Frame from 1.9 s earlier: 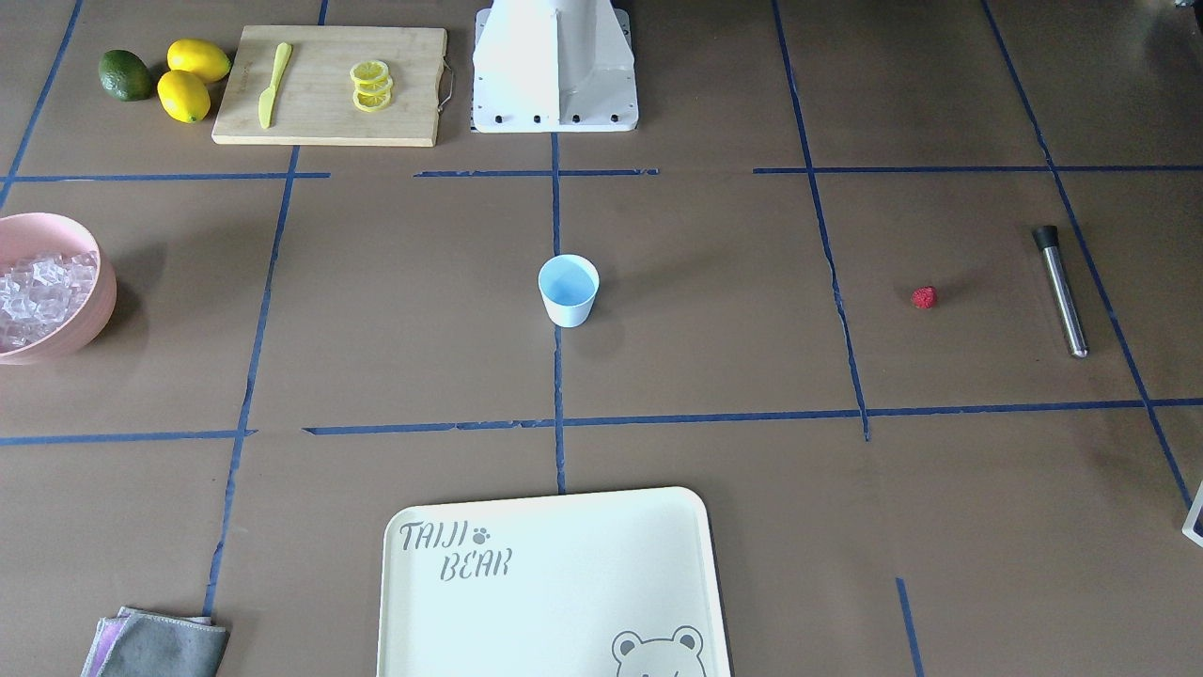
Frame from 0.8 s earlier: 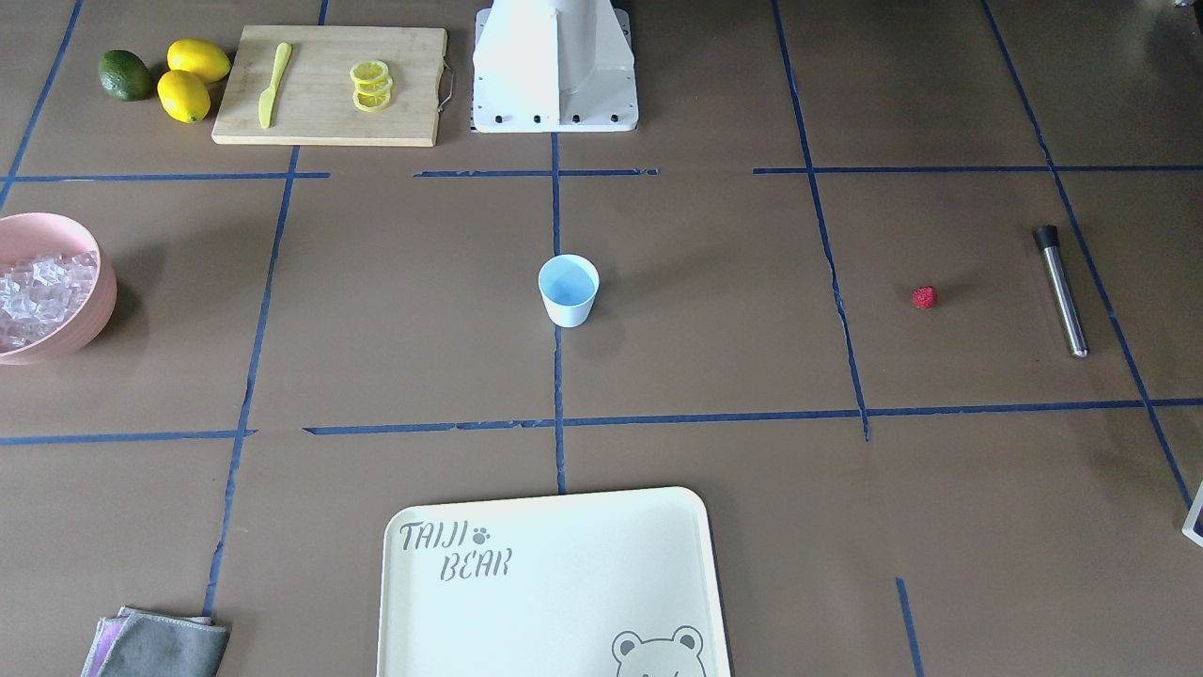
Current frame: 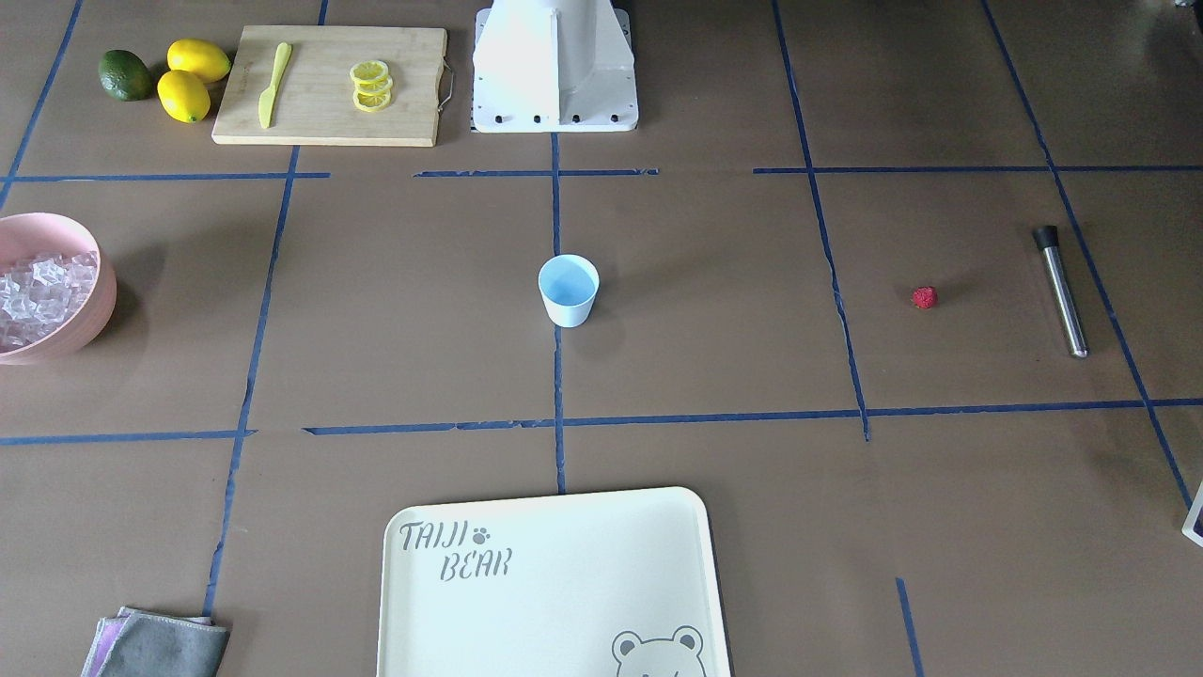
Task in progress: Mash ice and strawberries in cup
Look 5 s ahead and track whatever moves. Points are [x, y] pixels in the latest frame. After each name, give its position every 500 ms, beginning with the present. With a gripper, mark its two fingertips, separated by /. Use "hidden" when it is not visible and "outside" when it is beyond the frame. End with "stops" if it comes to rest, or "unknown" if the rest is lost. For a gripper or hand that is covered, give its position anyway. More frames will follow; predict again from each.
robot's right gripper: outside outside outside [24, 306]/outside [36, 306]/outside [40, 309]/outside [41, 307]/outside [50, 306]/outside [51, 305]/outside [44, 308]/[8, 314] [3, 308]/outside

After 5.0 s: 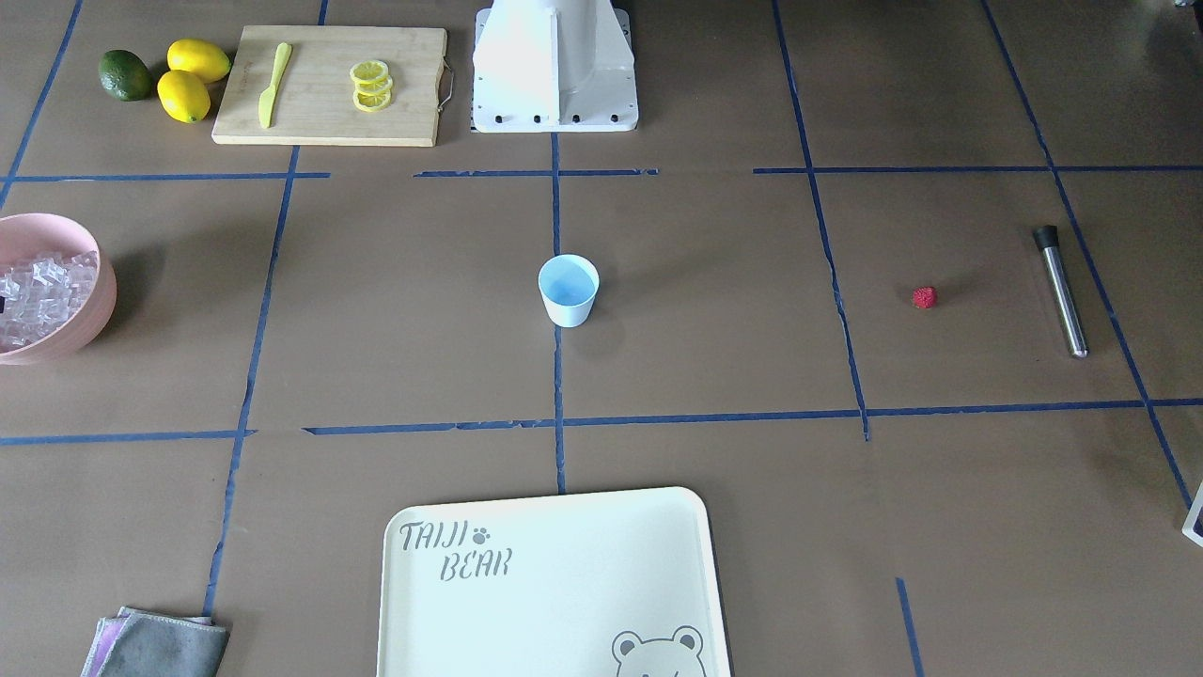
clear ice cube: hidden hidden [144, 286] [378, 274] [529, 268] [545, 271] [561, 274] hidden hidden hidden hidden
robot's right gripper: [2, 308]/outside outside [179, 271]/[157, 273] [445, 253]/[427, 253] [552, 270]/[536, 269] [569, 271]/[553, 270] [574, 277]/[558, 277] [579, 282]/[562, 281] [596, 279]/[545, 279] [604, 277]/[538, 276] [603, 276]/[531, 275]

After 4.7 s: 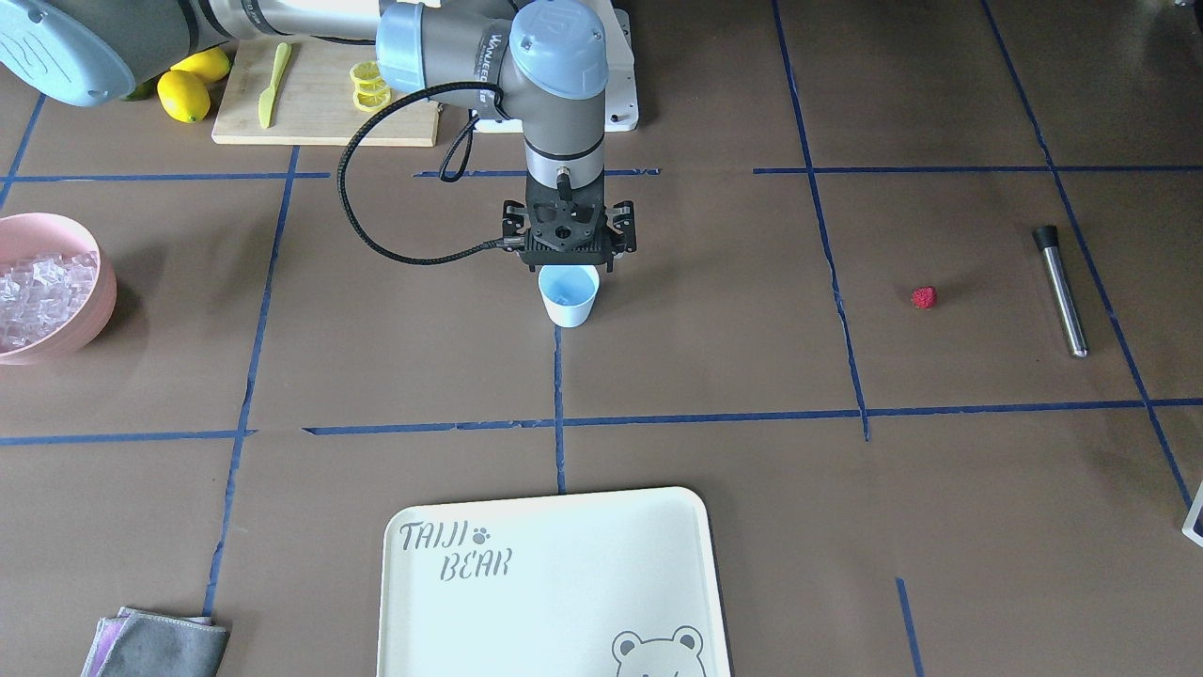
robot's right gripper: [606, 276]/[536, 275] [570, 268]/[495, 265] [352, 237]/[264, 236] [108, 216]/[11, 218] [35, 212]/outside [55, 235]/outside [63, 245]/outside [58, 253]/outside [61, 260]/[5, 264] [74, 261]/[19, 266] [77, 269]/[23, 273]

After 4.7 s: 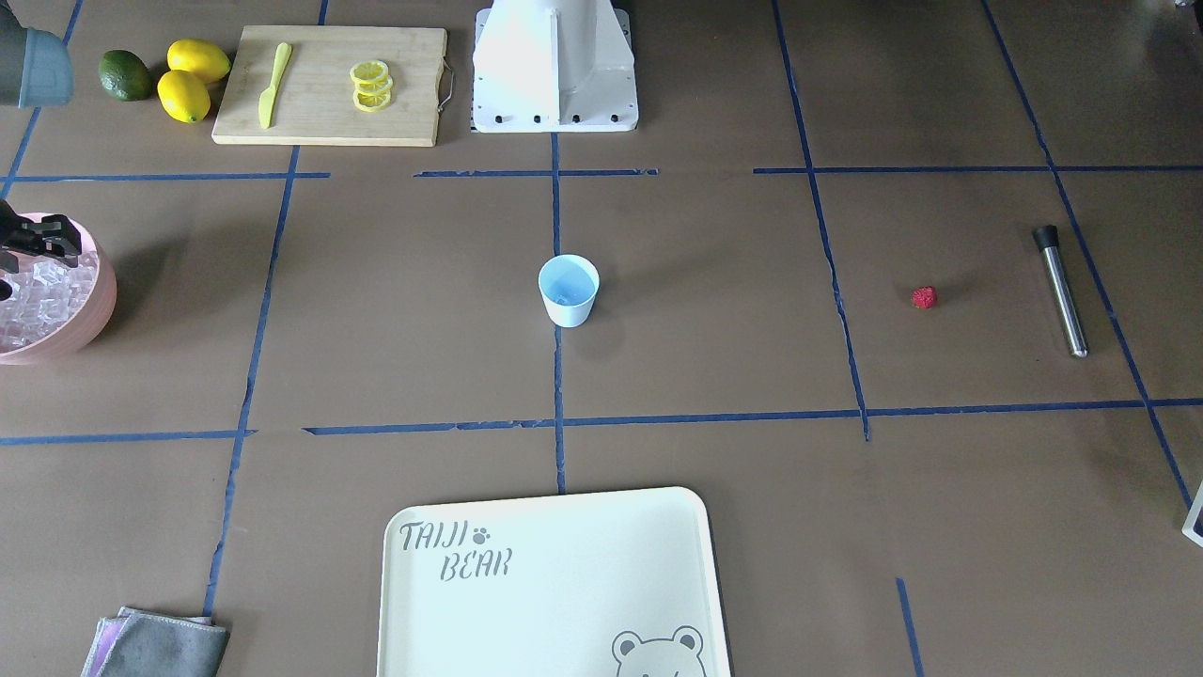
clear ice cube: [41, 280] [41, 280] [41, 280] [41, 280] [39, 262] [75, 237] [240, 259] [368, 269] [492, 278] [569, 283] [573, 282]
robot's right gripper: [75, 263]/[21, 268] [78, 271]/[24, 275] [77, 272]/[24, 277] [68, 274]/[38, 277] [59, 259]/[39, 261] [59, 227]/[37, 229] [233, 257]/[212, 258] [471, 271]/[452, 270] [565, 281]/[548, 280] [575, 283]/[558, 282] [583, 281]/[560, 279]

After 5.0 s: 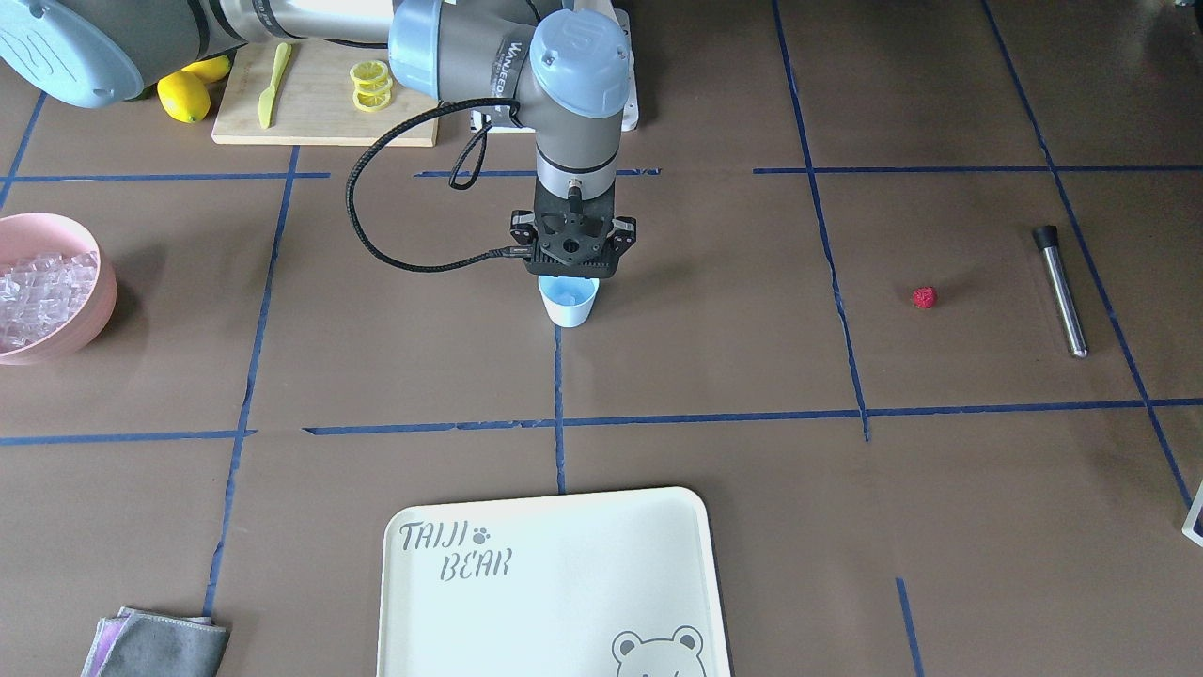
robot's right gripper: [583, 281]/[560, 279] [599, 279]/[547, 275] [611, 273]/[539, 269] [559, 252]/[483, 251] [323, 213]/[239, 214] [86, 201]/outside [36, 242]/outside [24, 272]/outside [34, 277]/outside [37, 287]/outside [37, 290]/outside

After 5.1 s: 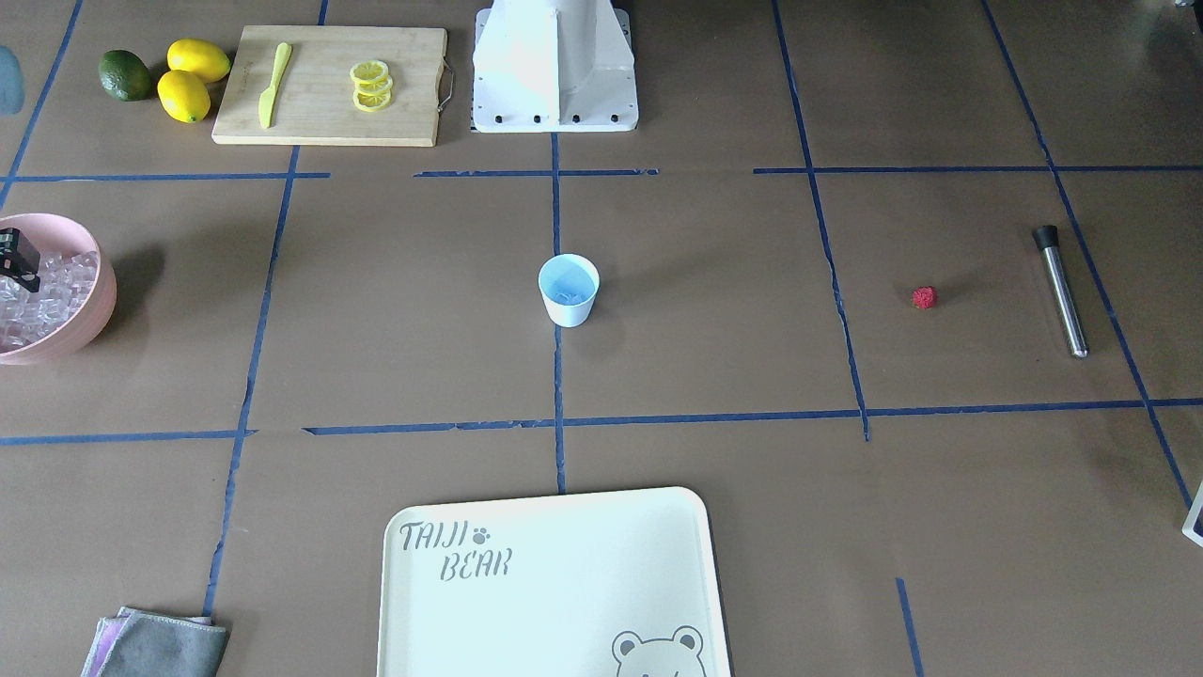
clear ice cube: [11, 293] hidden hidden hidden [310, 266] [409, 270] [508, 274] [575, 276] [574, 283] [574, 292] [572, 294]
robot's right gripper: [36, 290]/outside [22, 290]/[1, 292] [3, 259]/outside [58, 258]/[35, 260] [342, 265]/[322, 265] [522, 271]/[504, 270] [580, 282]/[563, 280] [584, 283]/[567, 281] [583, 281]/[567, 280] [589, 282]/[561, 279] [603, 280]/[546, 274]

